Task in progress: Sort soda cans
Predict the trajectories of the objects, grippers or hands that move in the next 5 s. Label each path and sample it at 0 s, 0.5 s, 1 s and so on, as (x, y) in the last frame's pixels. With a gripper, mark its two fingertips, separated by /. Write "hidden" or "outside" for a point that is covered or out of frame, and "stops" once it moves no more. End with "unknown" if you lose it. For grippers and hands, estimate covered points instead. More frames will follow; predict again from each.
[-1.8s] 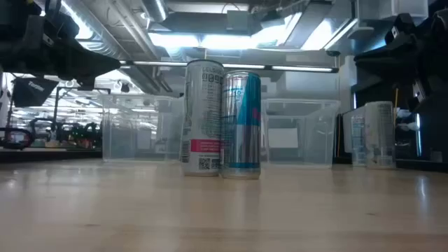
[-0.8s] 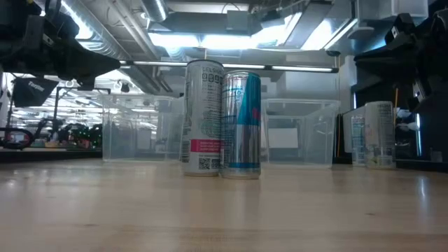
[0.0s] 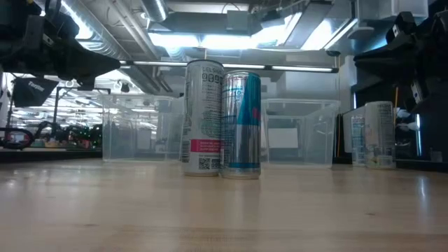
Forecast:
blue and silver Red Bull can: (241, 125) (241, 125) (241, 125) (241, 125) (241, 125) (241, 125) (241, 125) (241, 125) (241, 125) (241, 125) (246, 113)
robot's left gripper: (118, 66)/(118, 65) (118, 66)/(118, 65) (119, 62)/(118, 62) (118, 33)/(118, 33) (119, 36)/(119, 36) (119, 36)/(119, 35) (119, 37)/(119, 37) (120, 43)/(120, 42) stops
robot's right gripper: (354, 66)/(353, 63) (356, 65)/(355, 62) (355, 43)/(355, 41) (344, 10)/(345, 7) (283, 1)/outside outside (247, 18)/(230, 16) (253, 64)/(228, 61) (252, 74)/(232, 75) (244, 97)/(223, 100) (236, 93)/(221, 96)

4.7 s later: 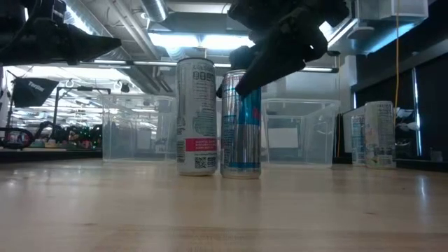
blue and silver Red Bull can: (241, 125) (249, 105) (258, 85) (270, 70) (287, 61) (296, 79) (293, 103) (282, 119) (277, 133) (275, 138) (273, 139)
robot's right gripper: (236, 91)/(218, 95) (234, 93)/(222, 95) (244, 83)/(230, 82) (271, 31)/(263, 30) (284, 41)/(281, 36) (292, 64)/(291, 59) (287, 101)/(284, 96) (275, 114)/(272, 109) (267, 122)/(264, 117) (266, 127)/(263, 121) (262, 120)/(260, 112)

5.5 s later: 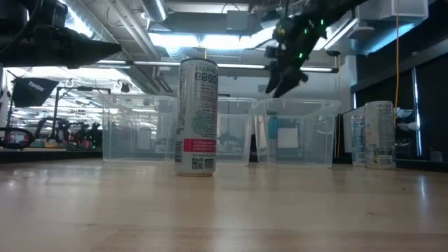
blue and silver Red Bull can: (361, 141) (361, 141) (361, 141) (361, 141) (361, 141) (361, 141) (361, 141) (361, 141) (361, 141) (357, 131) (346, 109)
robot's right gripper: (274, 97)/(267, 92) (315, 71)/(304, 65) (337, 76)/(330, 72) (356, 96)/(350, 96) (356, 113)/(352, 114) (358, 116)/(355, 115) (359, 118)/(355, 117) (362, 128)/(358, 126) (363, 127)/(359, 126) (361, 120)/(357, 119) (347, 96)/(344, 95)

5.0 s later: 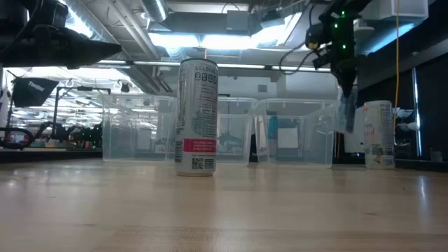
blue and silver Red Bull can: (346, 109) (329, 84) (297, 77) (295, 99) (297, 124) (296, 138) stops
robot's left gripper: (121, 50)/(120, 50) (121, 49)/(120, 49) (121, 49)/(120, 49) (121, 49)/(120, 49) (121, 49)/(120, 49) (121, 49)/(120, 49) (121, 49)/(120, 49) (121, 49)/(120, 49) (121, 50)/(120, 50) (121, 48)/(120, 48) (120, 39)/(120, 39)
robot's right gripper: (347, 96)/(344, 95) (328, 74)/(327, 71) (301, 67)/(299, 64) (303, 91)/(298, 90) (298, 111)/(293, 109) (297, 124)/(291, 123) (297, 126)/(289, 124) (304, 111)/(294, 110) (280, 76)/(268, 76) (275, 27)/(251, 32) outside

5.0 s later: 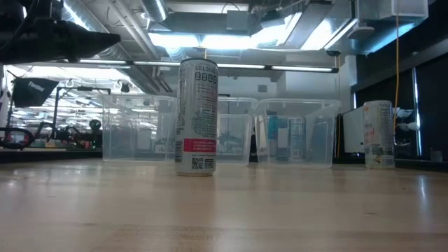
robot's left gripper: (120, 39)/(120, 39) (119, 33)/(118, 33) (116, 23)/(116, 22) stops

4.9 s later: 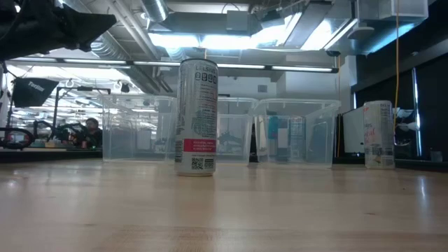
blue and silver Red Bull can: hidden hidden hidden hidden hidden hidden hidden hidden hidden (317, 46) (302, 54)
robot's right gripper: outside outside outside outside outside outside outside outside outside outside/(307, 9) outside

